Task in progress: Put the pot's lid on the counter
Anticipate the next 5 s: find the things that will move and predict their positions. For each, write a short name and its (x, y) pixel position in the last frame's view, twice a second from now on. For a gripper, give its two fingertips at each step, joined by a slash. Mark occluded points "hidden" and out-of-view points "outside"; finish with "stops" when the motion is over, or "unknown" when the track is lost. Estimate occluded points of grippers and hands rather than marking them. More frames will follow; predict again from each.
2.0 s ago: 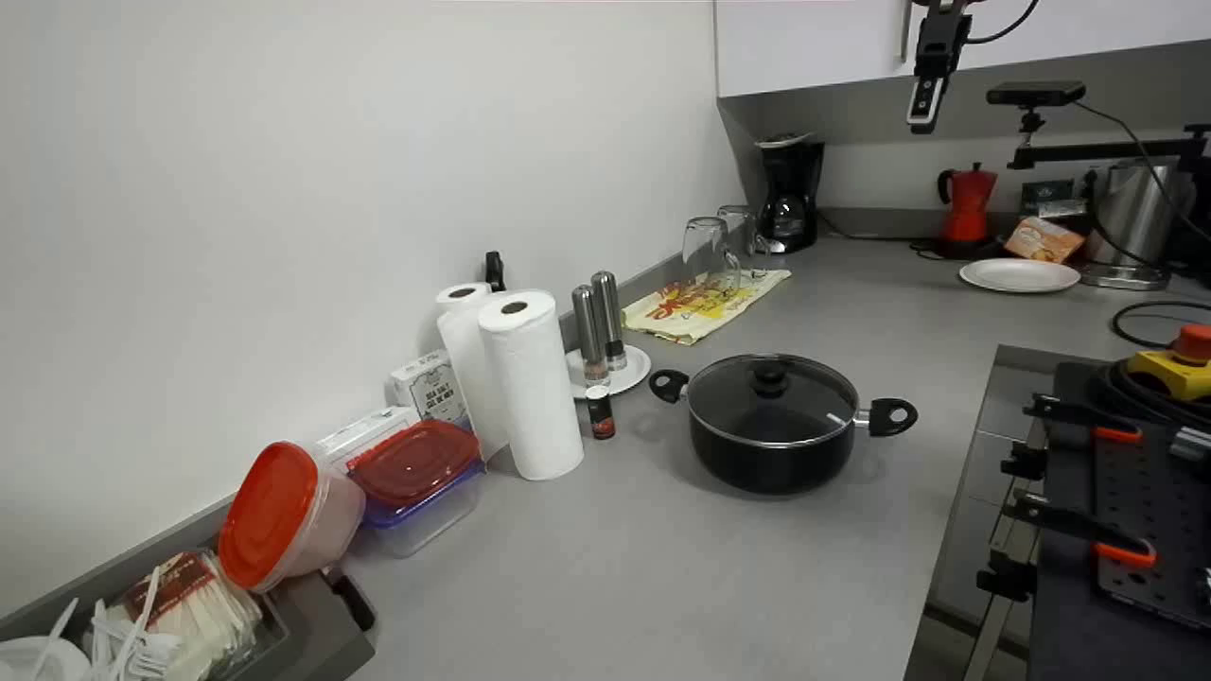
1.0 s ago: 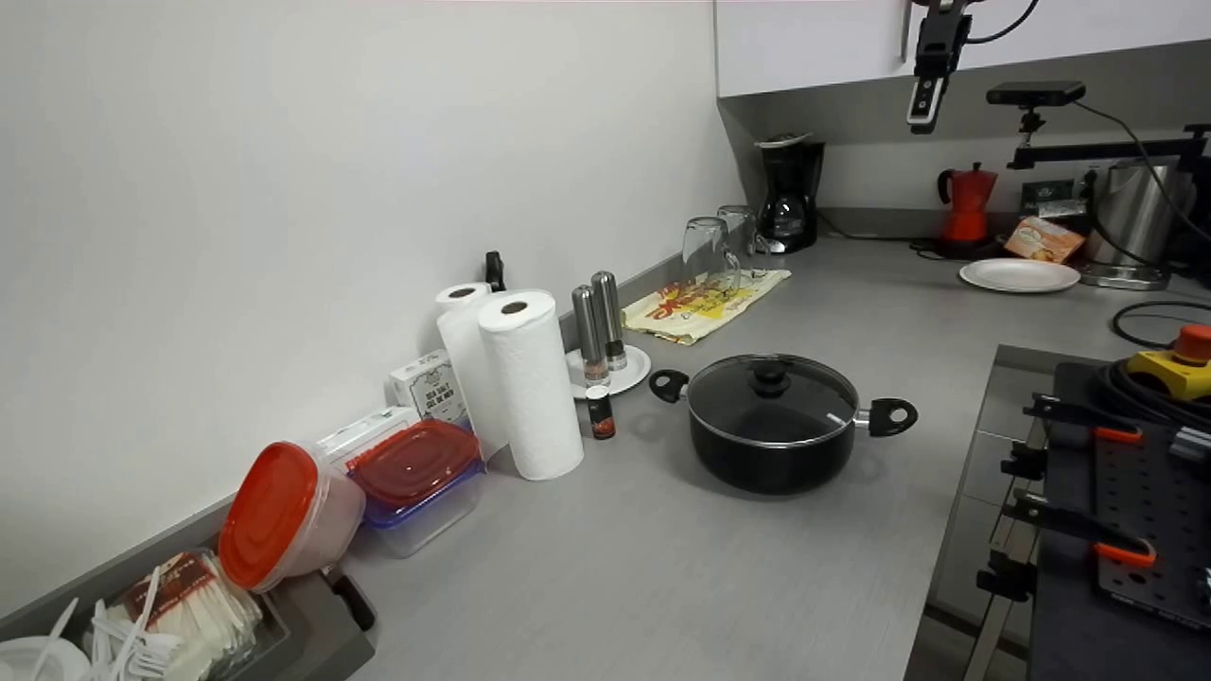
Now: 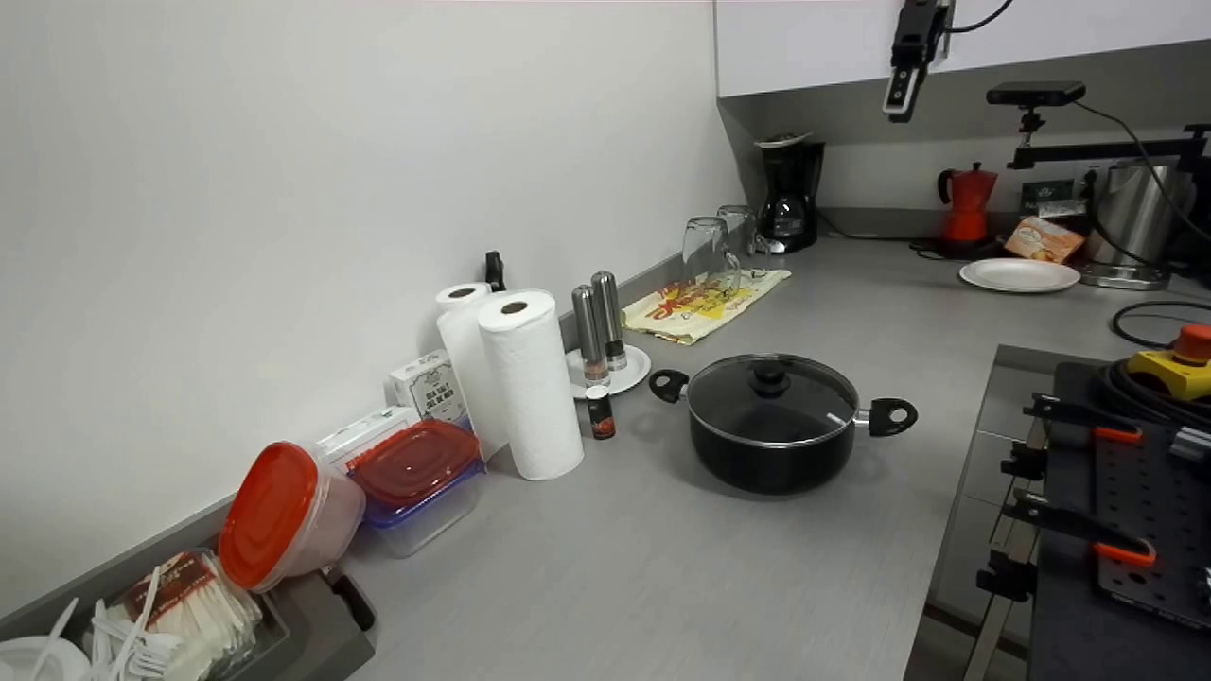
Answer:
gripper: (898, 122)/(892, 116) (815, 116)/(802, 120) (797, 213)/(783, 226) (805, 279)/(791, 296) (774, 304)/(755, 323) (767, 336)/(745, 357) (766, 345)/(742, 367) (778, 348)/(754, 370) (785, 358)/(762, 381) stops

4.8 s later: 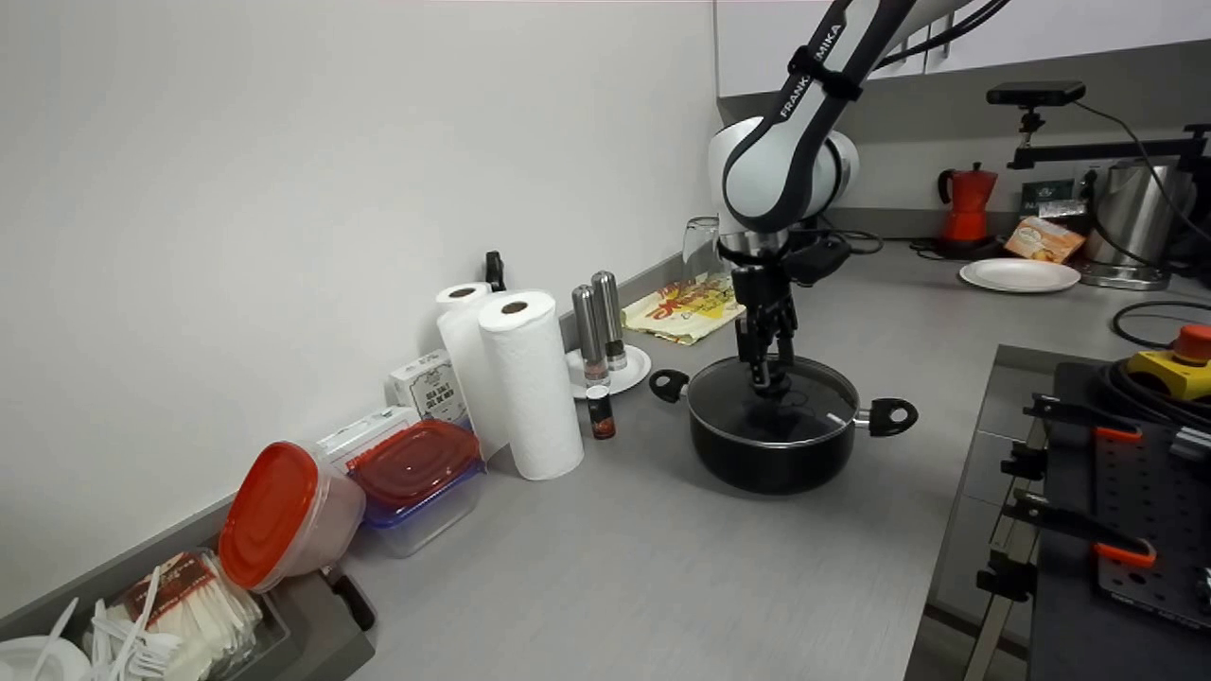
glass pot lid with black knob: (772, 397) (772, 397) (772, 397) (772, 388) (772, 380) (789, 324) (838, 251) (848, 234) (848, 285) (854, 328) (850, 352)
gripper: (787, 364)/(764, 387) (776, 355)/(750, 377) (775, 359)/(753, 379) (771, 368)/(758, 379) (771, 356)/(758, 367) (786, 296)/(773, 308) (839, 217)/(824, 227) (850, 205)/(833, 213) (843, 267)/(826, 276) (857, 305)/(839, 312) (858, 339)/(839, 346)

